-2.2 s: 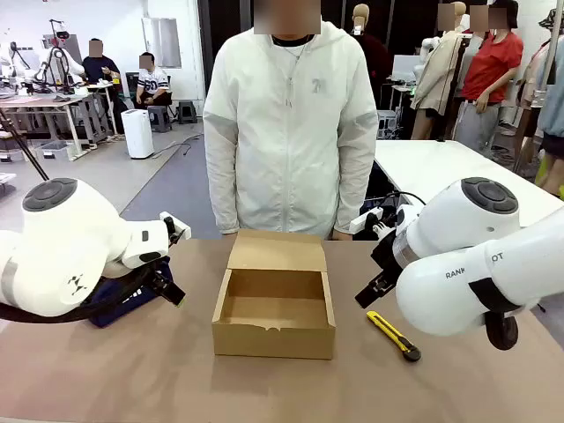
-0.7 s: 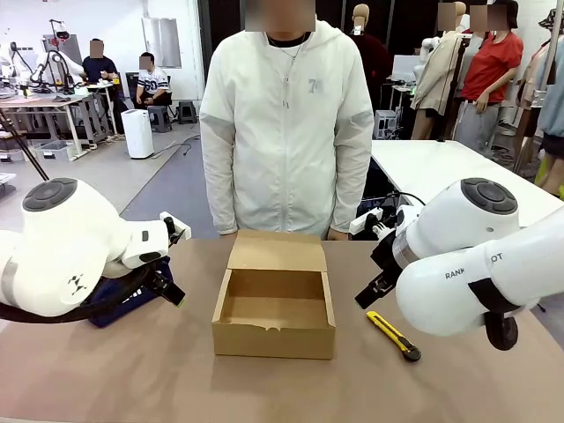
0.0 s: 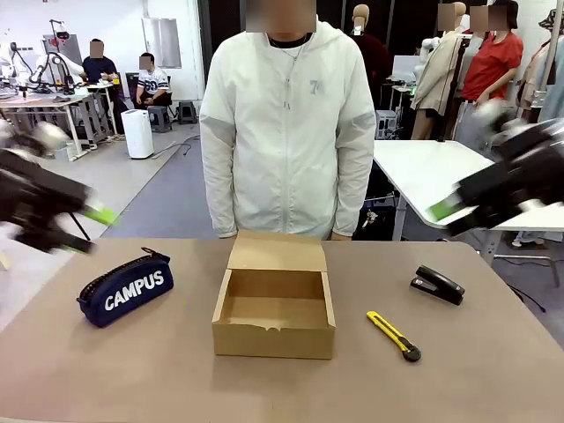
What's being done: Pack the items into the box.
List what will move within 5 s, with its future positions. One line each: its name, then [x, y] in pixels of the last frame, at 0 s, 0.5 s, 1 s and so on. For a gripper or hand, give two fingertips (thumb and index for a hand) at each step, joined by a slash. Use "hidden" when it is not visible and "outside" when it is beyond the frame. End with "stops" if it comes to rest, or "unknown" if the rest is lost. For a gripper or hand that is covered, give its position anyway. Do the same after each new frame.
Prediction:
hand on the left: [236, 254]/[232, 263] outside outside outside [225, 254]/[219, 263] outside outside outside outside outside outside
hand on the right: [330, 251]/[334, 262] [337, 254]/[341, 263] [343, 260]/[354, 275] [349, 267]/[367, 286] [352, 271]/[376, 294] [347, 267]/[373, 288] [343, 260]/[362, 278] [335, 238]/[335, 243] [331, 253]/[335, 263] [322, 252]/[326, 262] [321, 250]/[325, 261]
robot's left gripper: [120, 230]/[100, 254] outside outside outside stops
robot's right gripper: [442, 238]/[424, 223] outside outside outside outside outside/[547, 218] [447, 295]/[405, 299] [442, 314]/[405, 332] [431, 314]/[393, 326] [420, 317]/[385, 324] [418, 317]/[383, 325]

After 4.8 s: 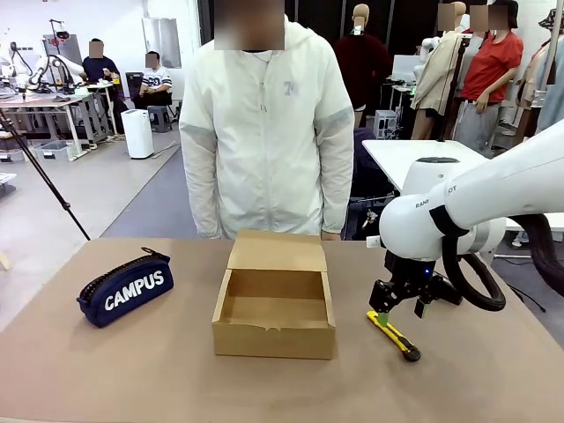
yellow utility knife: [394, 337] [394, 337] [394, 337] [394, 337] [394, 337] [392, 338] [389, 338] [399, 328] [426, 301] [430, 302] [372, 281]
hand on the right: [321, 250]/[324, 261] [323, 250]/[326, 261] [326, 252]/[330, 263] [336, 254]/[339, 264] outside outside outside outside outside outside outside
robot's right gripper: [419, 316]/[383, 323] [413, 326]/[387, 344] [410, 325]/[386, 345] [405, 329]/[377, 347] [405, 331]/[375, 349] [399, 336]/[380, 347] [395, 337]/[387, 342] [395, 337]/[387, 341] [430, 306]/[420, 310] [436, 300]/[426, 305] [394, 279]/[386, 286]

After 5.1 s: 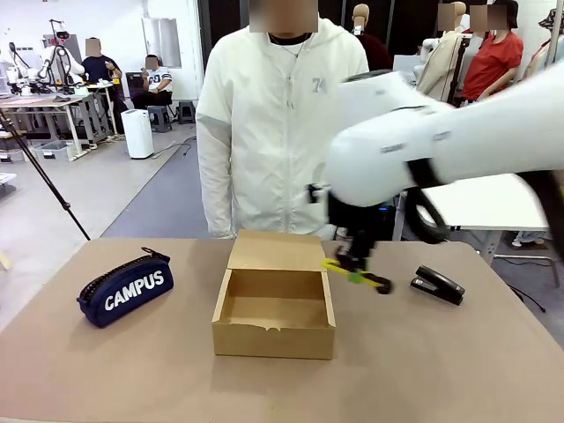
yellow utility knife: [357, 276] [297, 279] [284, 291] [275, 302] [275, 316] [275, 325] stops
hand on the left: outside outside outside outside outside outside outside outside [238, 251]/[234, 261] [225, 228]/[212, 237] [212, 215]/[190, 224]
robot's right gripper: [368, 275]/[362, 282] [299, 273]/[297, 282] [281, 292]/[279, 300] [280, 295]/[277, 304] [282, 287]/[275, 308] [291, 267]/[280, 293] [380, 253]/[358, 261] [506, 246]/[506, 215] [534, 238]/[555, 198] [540, 251]/[556, 212] [541, 251]/[557, 212]

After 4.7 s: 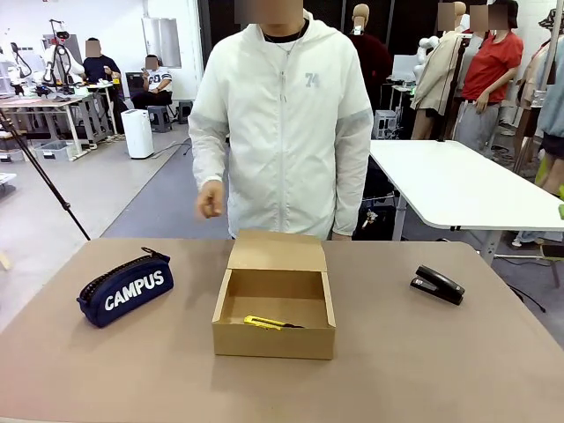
hand on the left: [217, 213]/[198, 220] [209, 217]/[185, 227] [200, 220]/[172, 234] [193, 223]/[161, 239] [198, 222]/[170, 237] [215, 226]/[213, 234] [228, 241]/[226, 249] [235, 252]/[230, 262] stops
robot's left gripper: outside outside outside outside [101, 210]/[61, 217] [100, 252]/[53, 246] [103, 253]/[56, 247] [129, 255]/[88, 253] [124, 259]/[98, 243] [120, 262]/[99, 243] [133, 274]/[118, 255]

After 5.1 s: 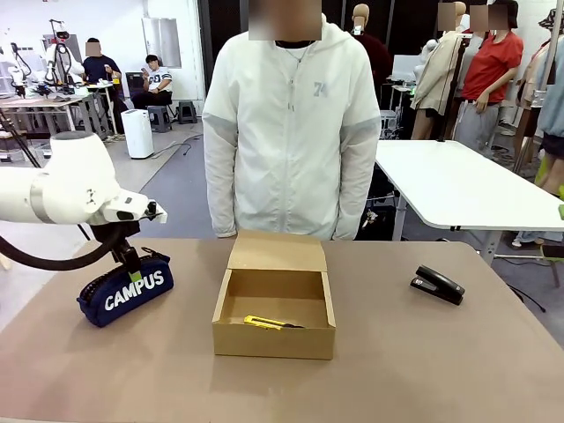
navy CAMPUS pencil case: [125, 289] [125, 289] [123, 287] [117, 284] [107, 277] [57, 225] [82, 228] [167, 219] [265, 239] [278, 250] [291, 280]
robot's left gripper: [134, 278]/[119, 260] [140, 286]/[126, 267] [136, 285]/[128, 274] [127, 280]/[126, 278] [116, 270]/[115, 268] [69, 221]/[68, 219] [82, 227]/[81, 226] [193, 211]/[192, 210] [279, 239]/[279, 237] [282, 242]/[282, 240] [302, 283]/[302, 281]

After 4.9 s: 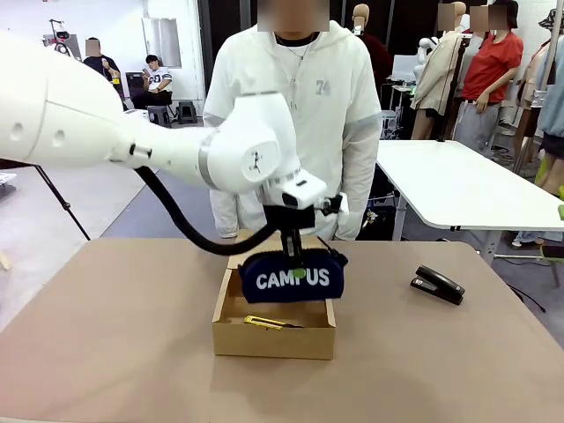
navy CAMPUS pencil case: [292, 275] [289, 299] [285, 296] [276, 289] [268, 305] [268, 307] [269, 309] [269, 311] [270, 313] stops
robot's left gripper: [301, 273]/[301, 271] [298, 300]/[298, 298] [295, 297]/[295, 295] [286, 288]/[287, 286] [277, 306]/[277, 303] [283, 324]/[283, 320] [282, 320]/[284, 304] [265, 289]/[265, 263] [139, 292]/[138, 290] [124, 298]/[124, 297] [124, 298]/[124, 297]

